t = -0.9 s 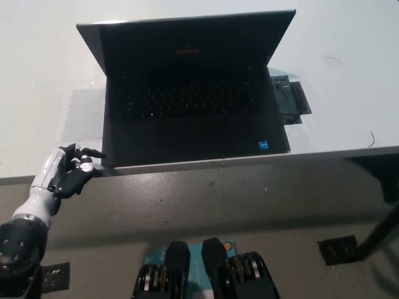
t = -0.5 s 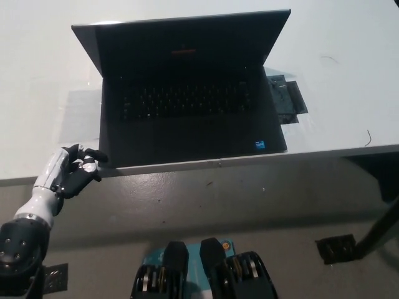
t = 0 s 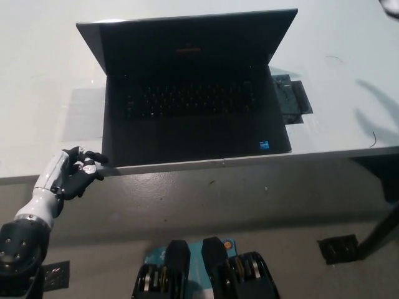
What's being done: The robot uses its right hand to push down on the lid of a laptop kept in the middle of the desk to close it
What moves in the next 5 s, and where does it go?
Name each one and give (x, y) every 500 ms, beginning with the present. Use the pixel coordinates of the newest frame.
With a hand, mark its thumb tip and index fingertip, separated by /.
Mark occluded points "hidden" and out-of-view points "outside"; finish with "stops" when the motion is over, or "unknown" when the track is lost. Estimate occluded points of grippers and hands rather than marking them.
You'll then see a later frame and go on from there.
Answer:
grey Dell laptop: (189, 88) (189, 88) (189, 88) (189, 89) (190, 102) (191, 113) stops
left robot hand: (103, 179)/(107, 161) (107, 174)/(111, 156) (107, 171)/(111, 151) (106, 169)/(112, 149) (106, 168)/(112, 149) (106, 166)/(113, 148) (105, 166)/(113, 148) (104, 166)/(113, 147) (104, 166)/(112, 146) stops
right robot hand: outside outside (239, 11)/(254, 0) (238, 17)/(254, 0) (243, 63)/(249, 30) (249, 122)/(247, 79) (248, 164)/(249, 128) (242, 185)/(244, 154) (241, 170)/(240, 133) (231, 137)/(226, 98) (226, 119)/(223, 86)

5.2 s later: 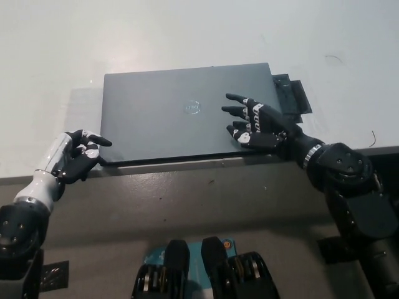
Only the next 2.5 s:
right robot hand: (228, 127)/(226, 95) (230, 133)/(229, 102) (250, 104)/(252, 64) (314, 115)/(318, 71) (360, 156)/(367, 116) (376, 171)/(385, 134)

